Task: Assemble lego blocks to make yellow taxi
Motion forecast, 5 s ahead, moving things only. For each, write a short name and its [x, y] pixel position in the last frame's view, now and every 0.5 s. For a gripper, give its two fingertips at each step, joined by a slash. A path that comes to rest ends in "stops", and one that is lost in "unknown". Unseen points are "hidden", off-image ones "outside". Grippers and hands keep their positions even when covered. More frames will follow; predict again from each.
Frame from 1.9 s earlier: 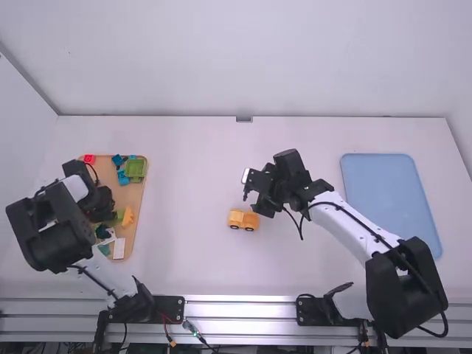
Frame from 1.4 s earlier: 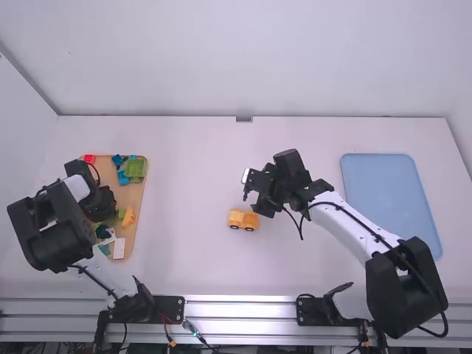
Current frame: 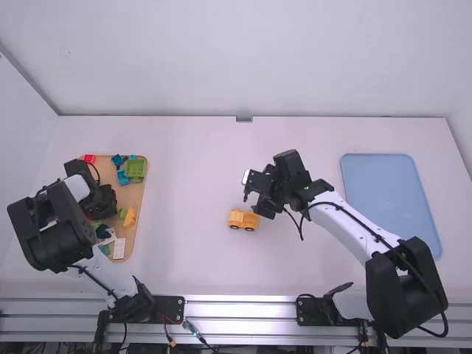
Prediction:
small yellow lego brick: hidden hidden [157, 140] [199, 158] [219, 168] [221, 168] [221, 167] [221, 167] [227, 160] [262, 179] hidden
robot's left gripper: [116, 212]/[115, 205] [112, 206]/[113, 198] [112, 157]/[118, 150] [211, 162]/[216, 167] [223, 174]/[225, 180] [225, 171]/[226, 177] [224, 169]/[226, 176] [224, 169]/[226, 175] [221, 160]/[227, 180] [211, 158]/[225, 174] [208, 156]/[224, 171]
robot's right gripper: [253, 206]/[261, 176] [247, 201]/[257, 171] [232, 173]/[250, 149] [233, 168]/[231, 144] [231, 175]/[225, 156] [222, 171]/[219, 158] [221, 169]/[219, 158] [219, 168]/[218, 163] [223, 159]/[223, 154] [260, 178]/[265, 174] [271, 210]/[272, 202]

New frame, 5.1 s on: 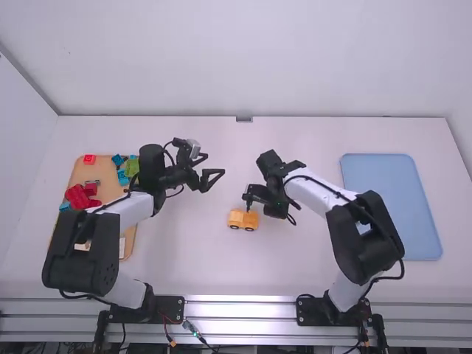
small yellow lego brick: hidden hidden hidden [278, 221] [278, 221] [278, 222] [271, 218] [264, 217] [258, 218] [253, 218] [251, 216]
robot's left gripper: [208, 155]/[224, 171] [208, 155]/[224, 171] [210, 164]/[224, 183] [224, 183]/[226, 211] [225, 184]/[226, 211] [226, 185]/[227, 212] [241, 202]/[239, 229] [241, 206]/[238, 232] [245, 205]/[242, 230] [246, 214]/[245, 229] [246, 210]/[246, 226]
robot's right gripper: [273, 213]/[274, 206] [274, 224]/[275, 217] [267, 225]/[272, 198] [270, 225]/[275, 197] [271, 232]/[274, 213] [274, 228]/[275, 219] [269, 224]/[271, 217] [253, 218]/[254, 210] [251, 221]/[252, 213] stops

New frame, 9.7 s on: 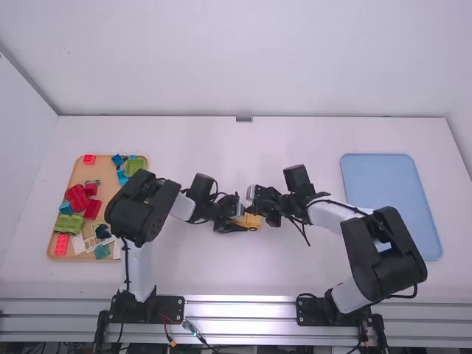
robot's left gripper: [248, 213]/[247, 229] [248, 213]/[247, 229] [246, 211]/[245, 226] [246, 207]/[246, 223] [249, 209]/[248, 225] [247, 201]/[248, 226] [219, 172]/[227, 193] [130, 179]/[159, 181] [121, 213]/[141, 212] [126, 220]/[138, 220] [127, 221]/[136, 221]
robot's right gripper: [247, 211]/[247, 211] [250, 216]/[250, 216] [246, 214]/[246, 214] [244, 202]/[244, 202] [260, 188]/[266, 174] [268, 196]/[281, 171] [263, 193]/[276, 167] [260, 183]/[275, 158] [260, 177]/[277, 153] [261, 172]/[279, 150] [261, 172]/[280, 150]

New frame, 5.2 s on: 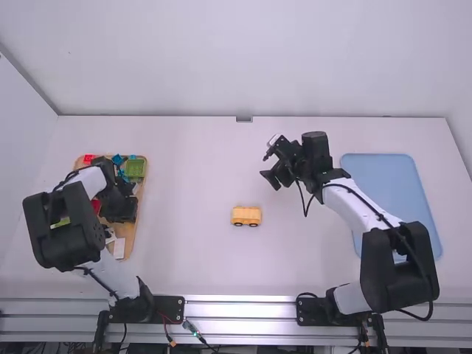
yellow sloped lego brick: hidden hidden hidden hidden hidden [158, 163] [214, 147] [227, 148] [231, 152] [234, 155] [240, 157]
robot's left gripper: [127, 221]/[134, 222] [126, 221]/[135, 221] [126, 222]/[135, 222] [128, 223]/[133, 223] [126, 217]/[132, 217] [151, 170]/[157, 171] [214, 148]/[219, 152] [227, 151]/[231, 154] stops
robot's right gripper: [261, 172]/[280, 150] [261, 172]/[280, 150] [261, 172]/[280, 150] [261, 173]/[280, 151] [260, 169]/[280, 148] [240, 148]/[262, 131] [234, 148]/[246, 140] [234, 147]/[245, 140] [222, 150]/[233, 143] [223, 148]/[230, 144] [223, 148]/[228, 145]

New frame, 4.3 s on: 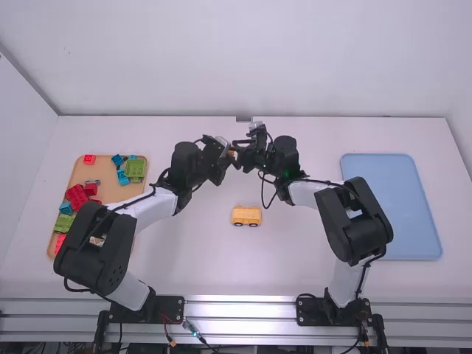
yellow sloped lego brick: [232, 154] [237, 156] [243, 158] [253, 166] [277, 198] [285, 210] hidden [284, 220] stops
robot's left gripper: [229, 154]/[234, 157] [229, 153]/[233, 157] [220, 150]/[242, 167] [214, 157]/[236, 173] [198, 154]/[221, 165] [198, 153]/[221, 165] [198, 153]/[221, 165] [224, 170]/[232, 197] [245, 193]/[243, 222] stops
robot's right gripper: [223, 148]/[232, 143] [223, 148]/[228, 145] [224, 148]/[229, 144] [249, 157]/[255, 153] [269, 200]/[271, 193] [273, 218]/[274, 210] [271, 227]/[274, 201] [277, 214]/[280, 186] [280, 226]/[284, 203] [282, 226]/[283, 211] [282, 223]/[283, 215]

